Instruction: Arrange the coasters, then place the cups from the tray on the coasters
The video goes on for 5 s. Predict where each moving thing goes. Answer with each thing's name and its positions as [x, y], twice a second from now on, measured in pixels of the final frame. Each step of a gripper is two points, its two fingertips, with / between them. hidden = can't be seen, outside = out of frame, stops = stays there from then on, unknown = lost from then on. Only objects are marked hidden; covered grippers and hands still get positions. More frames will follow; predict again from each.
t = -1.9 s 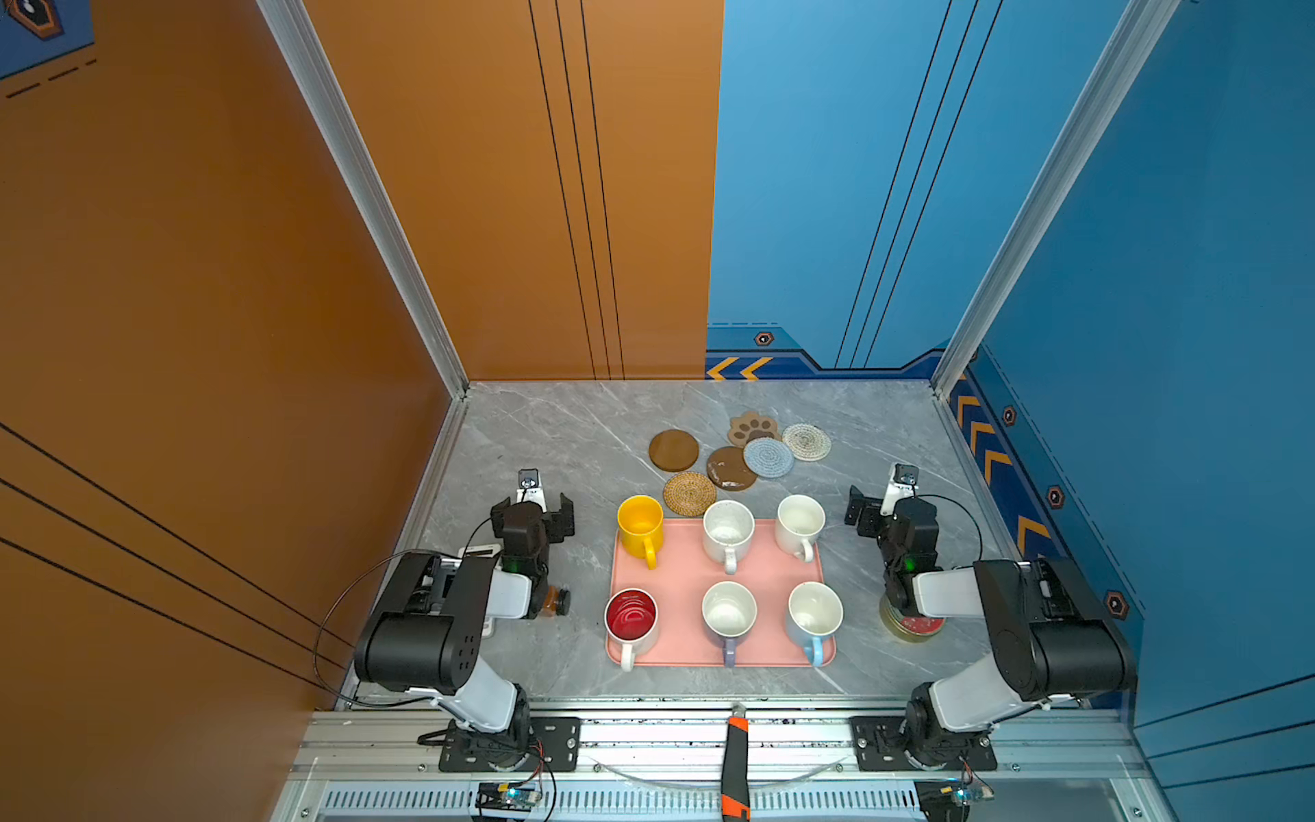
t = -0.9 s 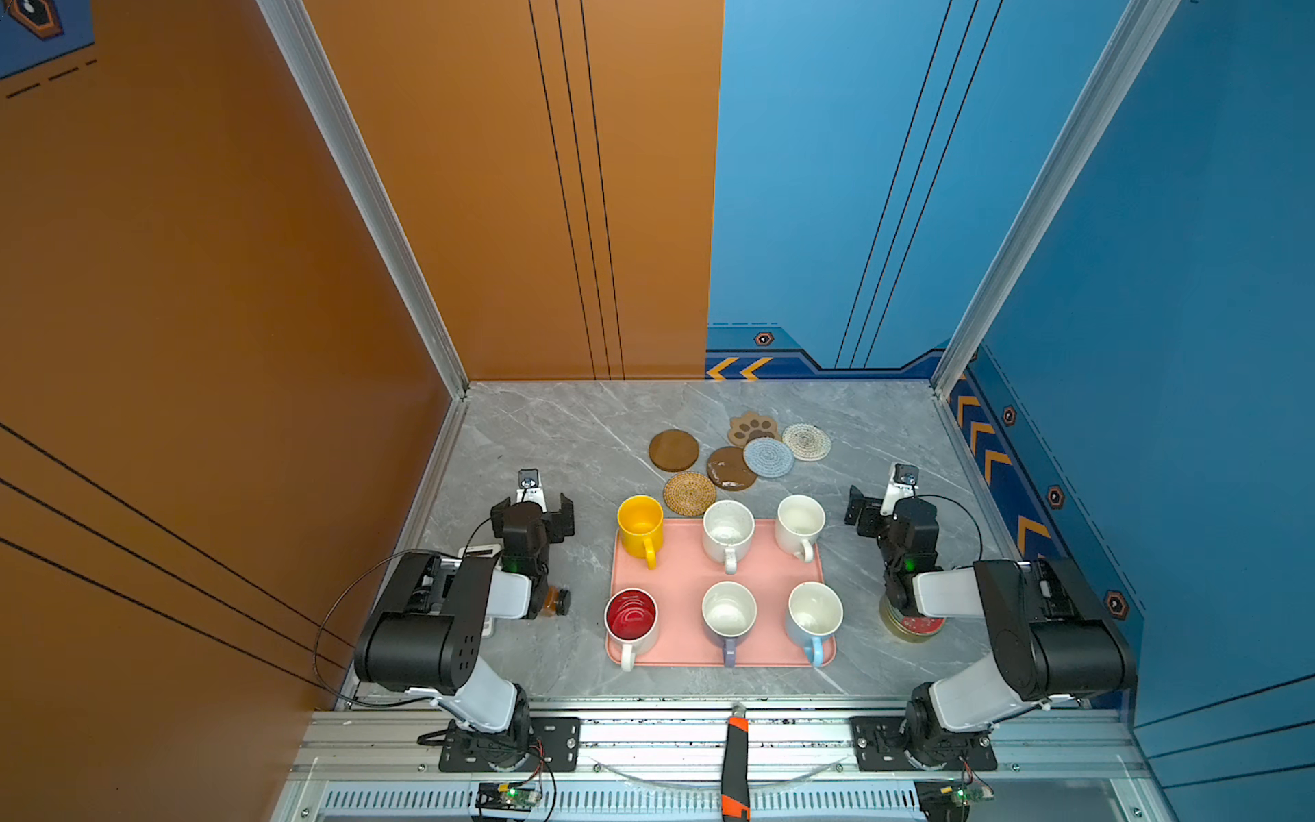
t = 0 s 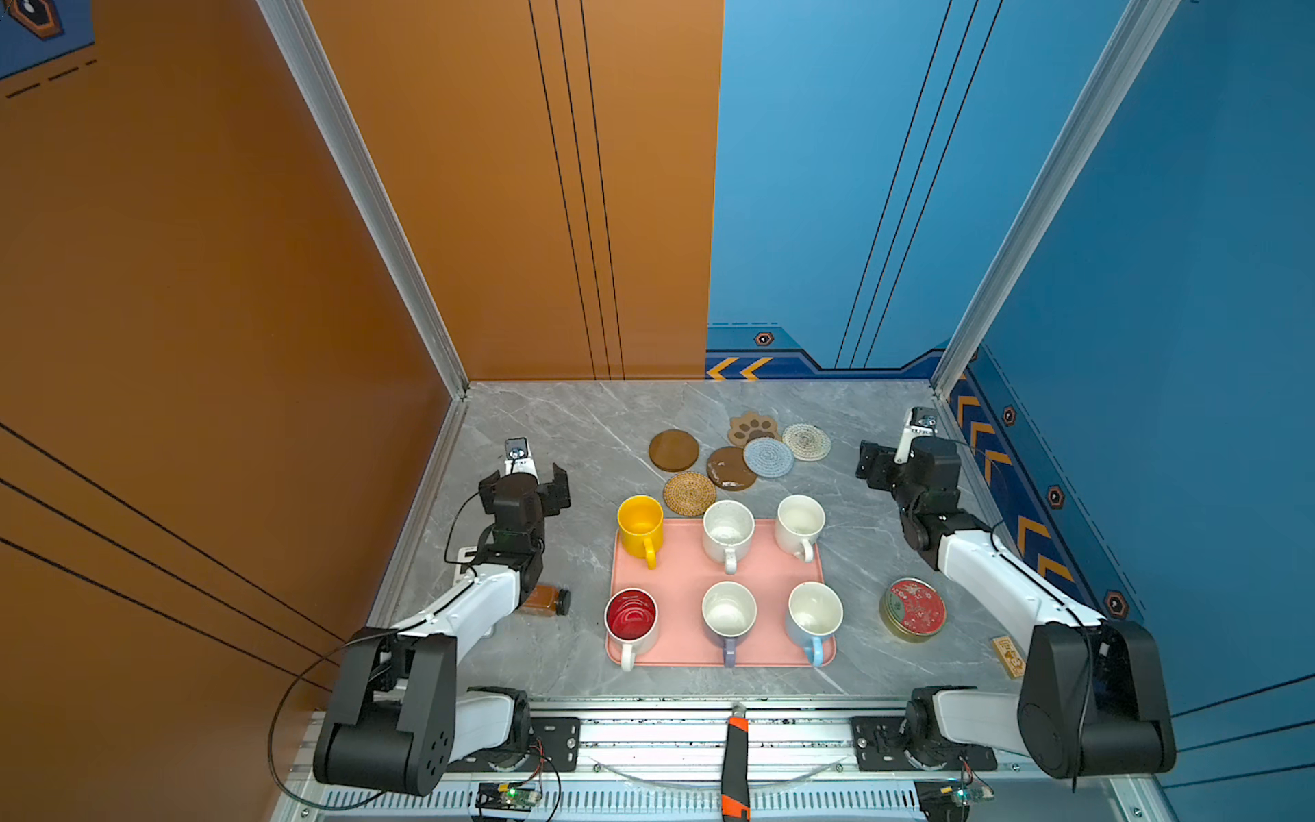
white round coaster: [805, 442] [805, 442] [805, 442] [814, 448] [825, 457] [838, 473] [848, 484] stops
robot's left gripper: [502, 474]/[554, 468] [542, 477]/[586, 471] [556, 475]/[600, 471] [564, 479]/[608, 477] [568, 480]/[613, 480] [571, 481]/[617, 483] [571, 483]/[617, 486] [573, 483]/[619, 487] [578, 482]/[625, 488] [585, 482]/[633, 492] [587, 484]/[634, 495]
robot's right gripper: [865, 445]/[913, 453] [816, 429]/[837, 431] [800, 444]/[815, 448] [808, 446]/[824, 450] [829, 463]/[844, 467] [843, 486]/[858, 489] [851, 489]/[865, 492] [841, 465]/[857, 468] [759, 435]/[780, 435] [742, 434]/[763, 435] [745, 438]/[766, 439]

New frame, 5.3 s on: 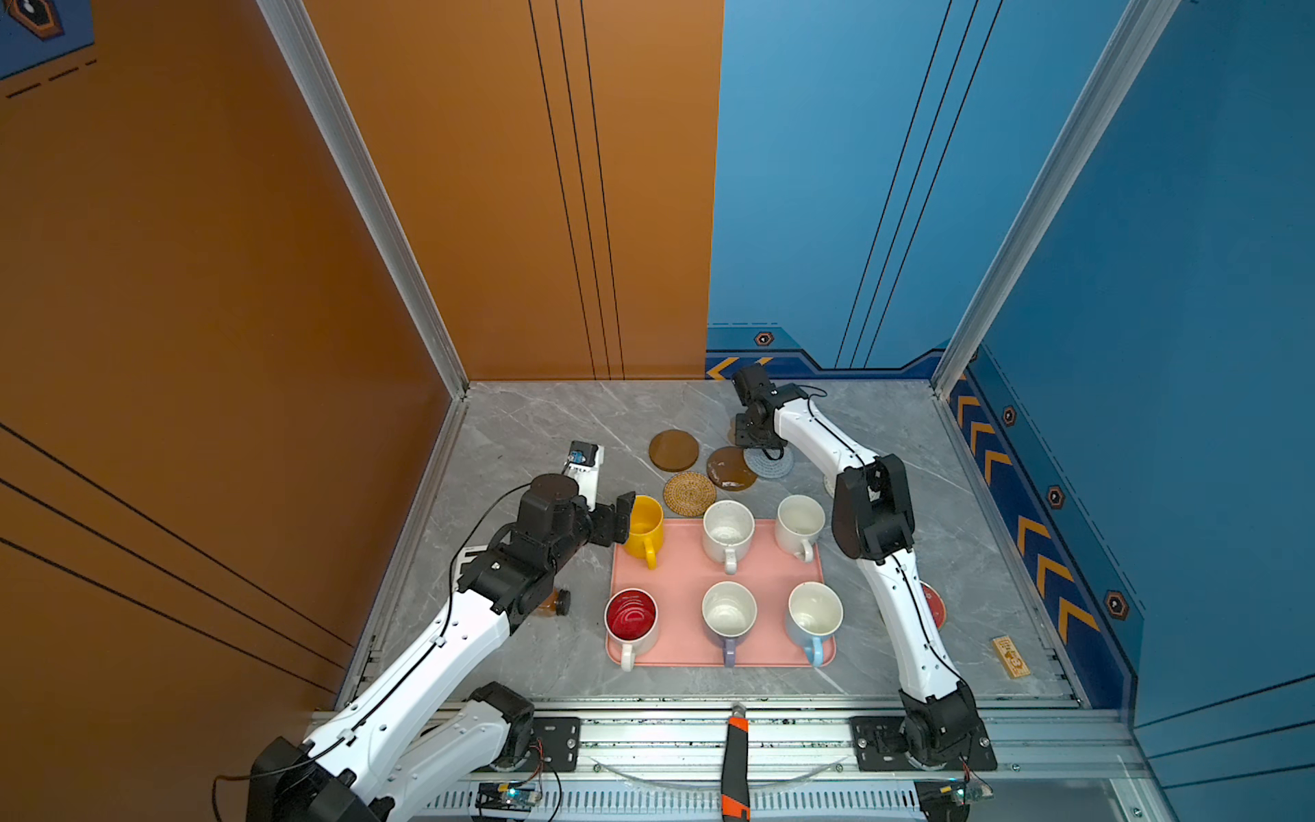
light blue round coaster: [768, 456] [772, 460] [788, 466] [802, 469] stops
robot's right gripper: [747, 439]/[768, 439] [752, 446]/[773, 445] [766, 453]/[786, 452] [781, 467]/[795, 467] [790, 470]/[803, 472] [842, 468]/[848, 469] [863, 488]/[864, 488] [863, 478]/[864, 478] [858, 472]/[858, 472] [807, 464]/[808, 465] [809, 474]/[810, 475]

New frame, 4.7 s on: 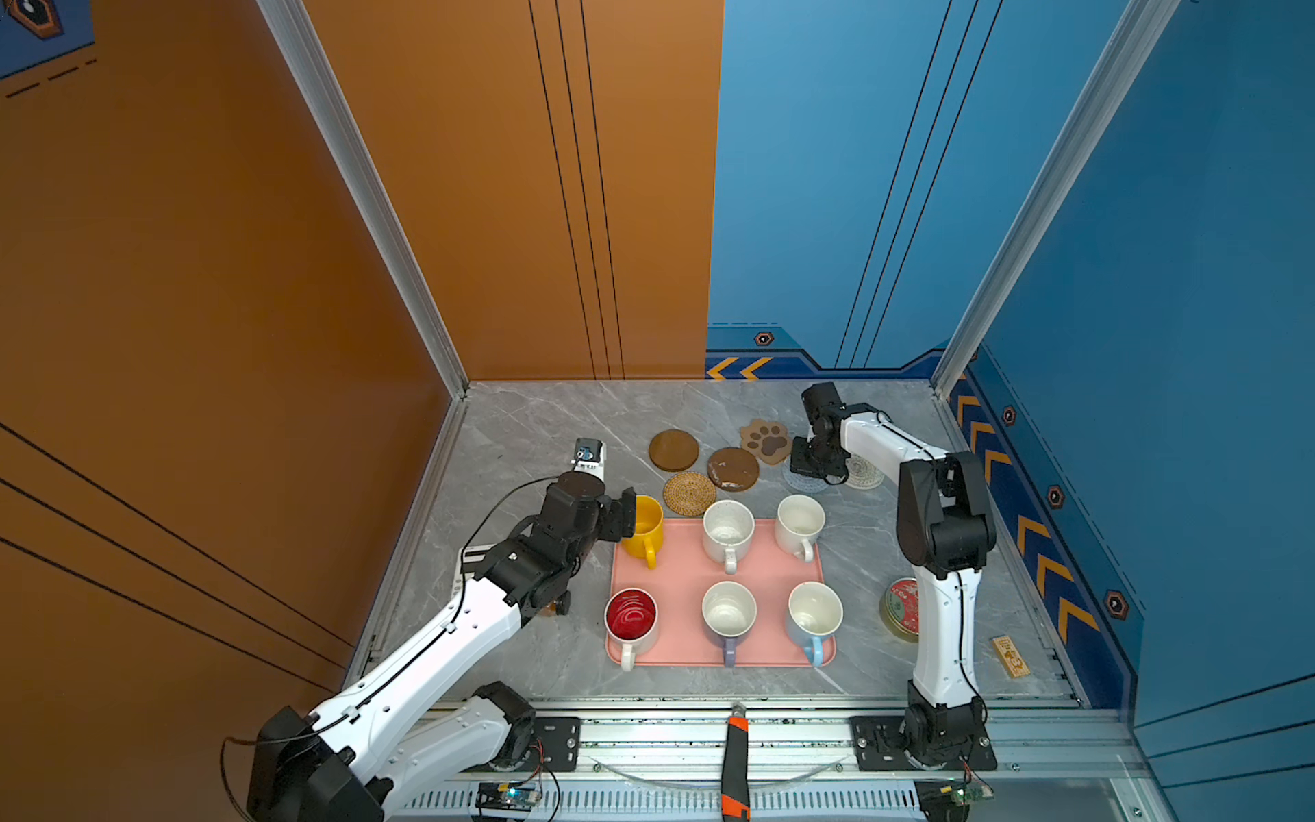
brown wooden round coaster: [672, 450] [672, 450] [672, 450] [672, 450] [672, 450] [672, 450] [672, 450] [670, 452] [662, 455] [642, 463] [622, 468]
robot's left gripper: [583, 486]/[632, 493] [581, 486]/[630, 492] [593, 474]/[640, 483] [647, 398]/[693, 418] [667, 411]/[704, 432] [669, 434]/[705, 447] [671, 433]/[707, 444] [664, 433]/[700, 440] [659, 437]/[691, 444] [632, 446]/[665, 452] [615, 453]/[648, 458]
robot's right gripper: [805, 471]/[806, 472] [817, 478]/[818, 478] [809, 472]/[816, 473] [798, 420]/[817, 427] [805, 447]/[832, 459] [826, 455]/[853, 470] [821, 448]/[847, 464] stops

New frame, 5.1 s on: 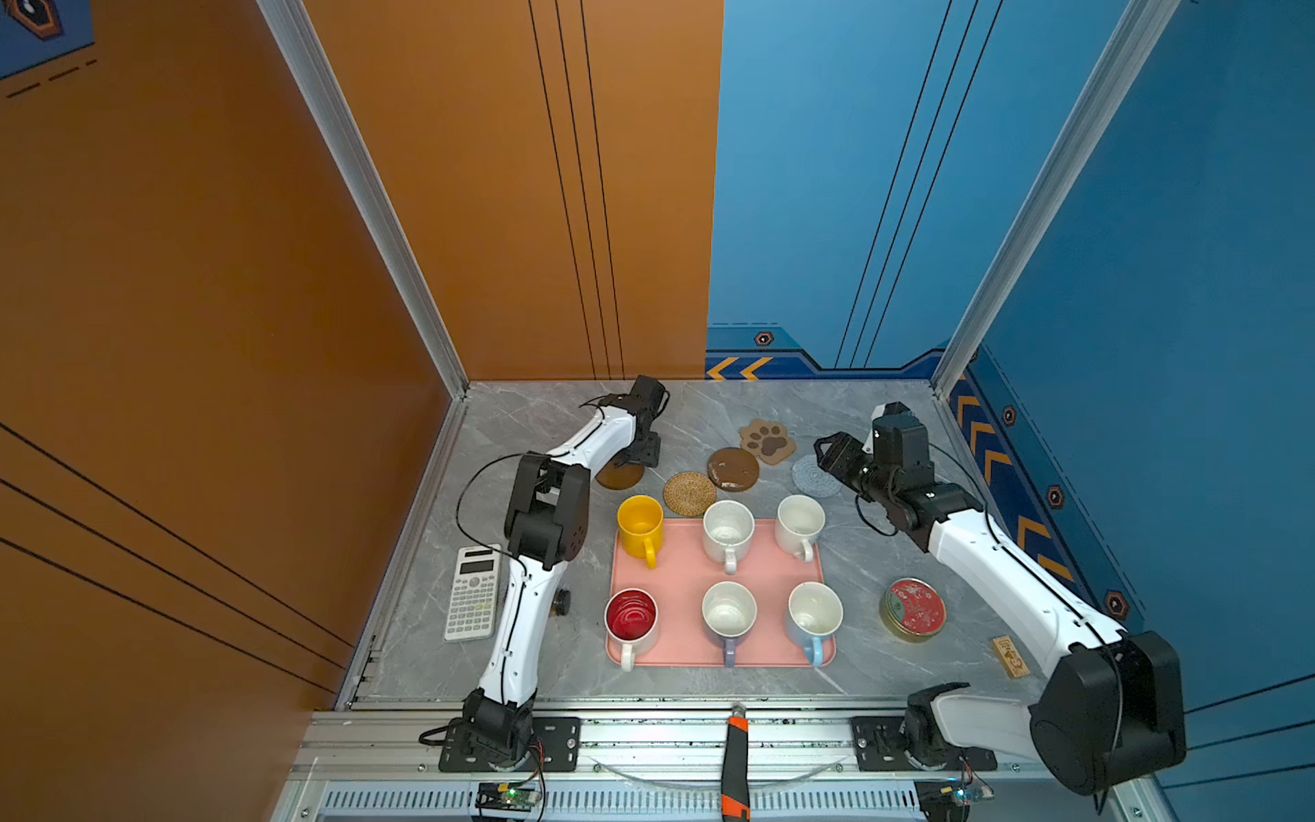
woven tan round coaster: [688, 493] [688, 493] [688, 493] [688, 493] [688, 493] [688, 493] [688, 493] [680, 491] [663, 478] [653, 473] [651, 472]
robot's left gripper: [612, 454]/[645, 459] [601, 455]/[635, 460] [590, 452]/[624, 458] [605, 428]/[641, 435] [670, 440]/[697, 446] [687, 472]/[709, 480] [691, 494]/[707, 501] [685, 493]/[697, 497] [669, 477]/[680, 481] [661, 472]/[672, 476] [658, 471]/[670, 475]

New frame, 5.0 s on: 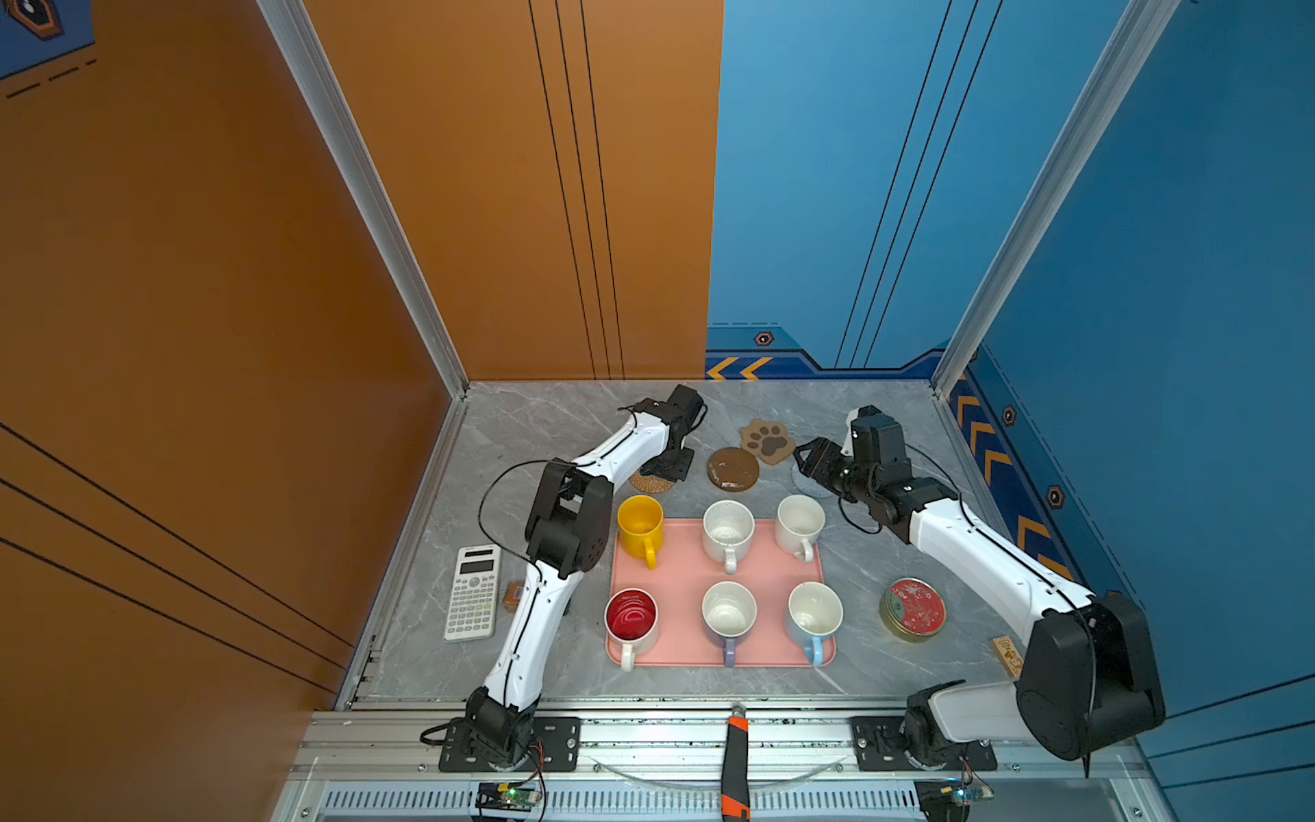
glossy dark brown coaster: [732, 469] [732, 469] [732, 469] [732, 469] [732, 469] [732, 469] [728, 469] [718, 469] [706, 469] stops
robot's left gripper: [659, 471]/[671, 475] [653, 469]/[665, 473] [650, 460]/[671, 467] [664, 428]/[688, 435] [687, 448]/[711, 454] [675, 454]/[701, 461] [658, 461]/[685, 468] [654, 466]/[681, 472] stops
robot's right gripper: [798, 452]/[821, 466] [795, 452]/[818, 466] [795, 449]/[818, 463] [784, 423]/[806, 436] [754, 429]/[773, 436] [753, 455]/[772, 462] [743, 469]/[760, 474] [732, 471]/[746, 475] [718, 476]/[731, 479] [711, 481]/[723, 484] [717, 474]/[733, 478]

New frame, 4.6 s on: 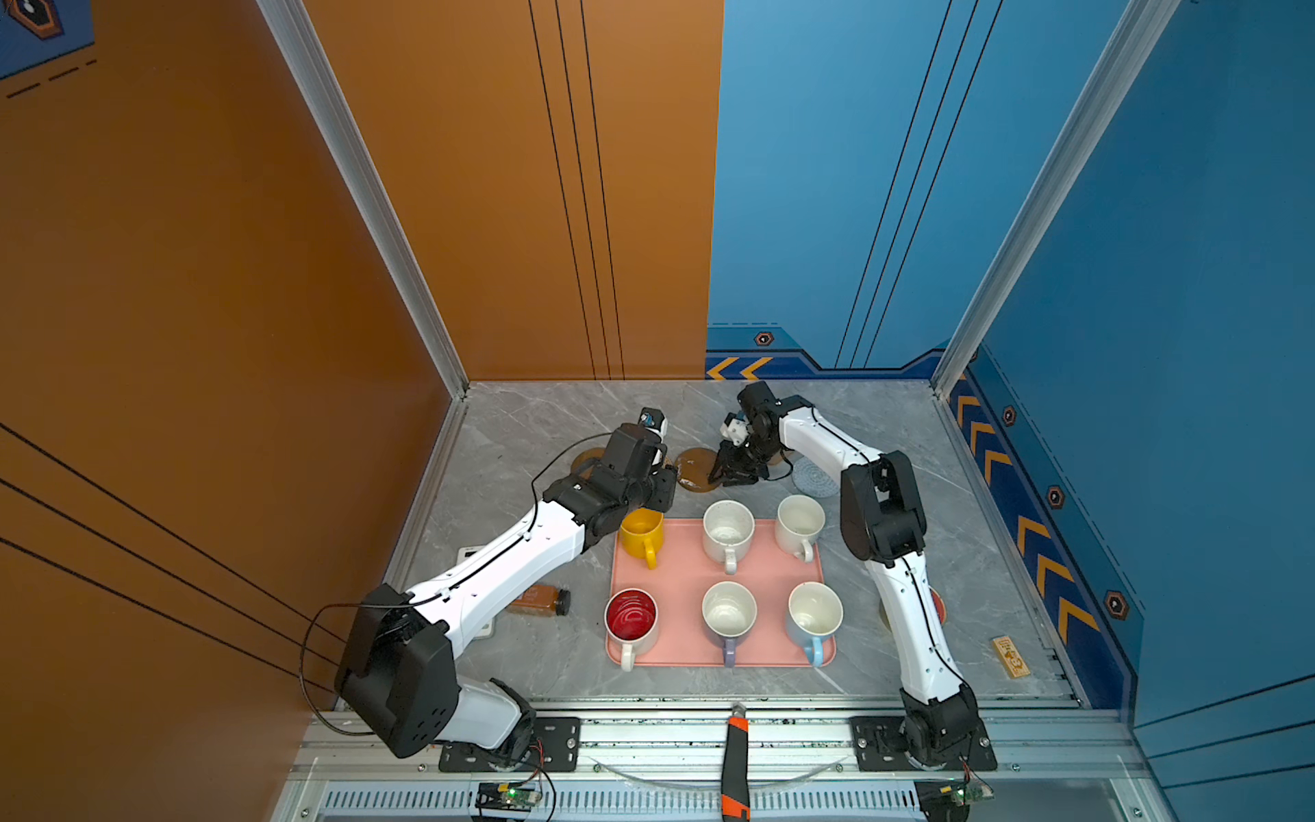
paw-shaped cork coaster: [766, 440] [766, 440] [766, 440] [765, 440] [763, 441] [761, 446] [762, 458] [762, 467] stops
robot's right gripper: [711, 481]/[723, 484] [728, 460]/[745, 465] [767, 421]/[786, 425] [777, 433]/[796, 439] [767, 440]/[787, 443] [768, 449]/[786, 449] [771, 461]/[787, 460] [771, 469]/[786, 467] [768, 475]/[784, 473] [768, 474]/[785, 471] [807, 429]/[830, 432]

